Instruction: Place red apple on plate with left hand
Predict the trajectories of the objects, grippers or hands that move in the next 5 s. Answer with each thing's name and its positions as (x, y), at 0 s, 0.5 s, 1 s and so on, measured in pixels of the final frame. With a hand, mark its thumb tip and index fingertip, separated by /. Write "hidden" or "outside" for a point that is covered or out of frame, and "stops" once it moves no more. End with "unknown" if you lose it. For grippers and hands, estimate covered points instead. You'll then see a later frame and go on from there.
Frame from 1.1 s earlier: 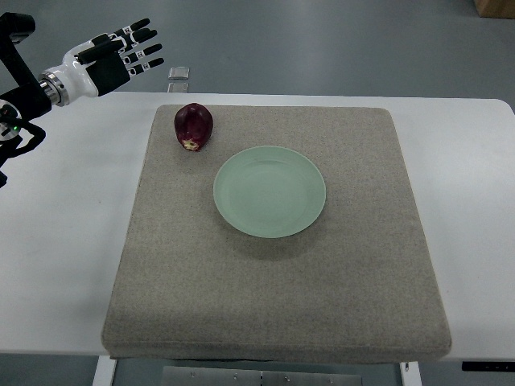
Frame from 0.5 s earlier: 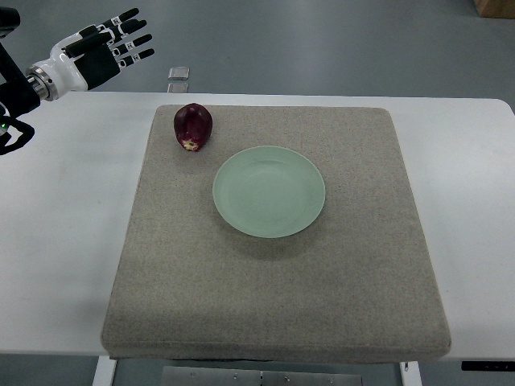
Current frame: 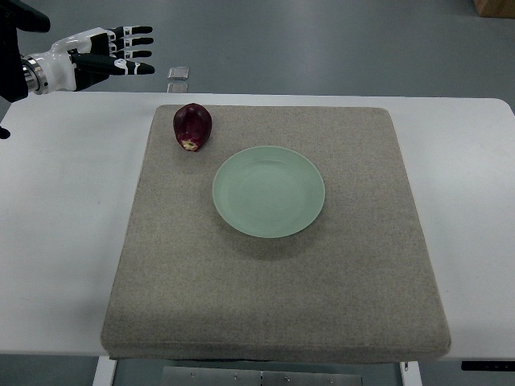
dark red apple: (193, 127) (193, 127) (193, 127) (193, 127) (193, 127) (192, 129) (191, 133) (206, 137) (236, 148) (253, 167) (263, 179)
black and white robot hand: (154, 70)/(151, 30) (147, 122)/(165, 65) (166, 132)/(188, 79) (181, 142)/(202, 90) (185, 149)/(206, 99) (188, 155)/(209, 107) (191, 158)/(208, 118) (204, 162)/(226, 122) (227, 173)/(260, 132) (243, 192)/(278, 150) (250, 185)/(281, 143)

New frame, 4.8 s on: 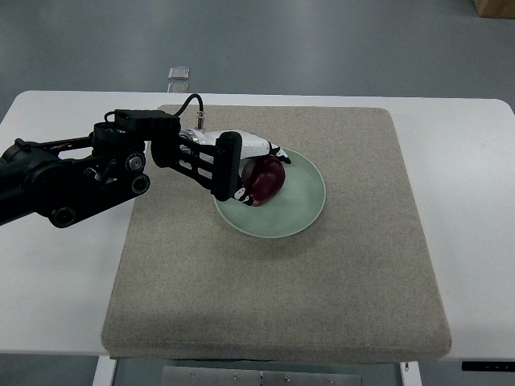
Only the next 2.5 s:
black and white robot hand: (253, 203)/(290, 162) (244, 151)/(265, 110) (235, 98)/(240, 58) (221, 63)/(215, 27) (199, 55)/(193, 27) (177, 47)/(170, 27)

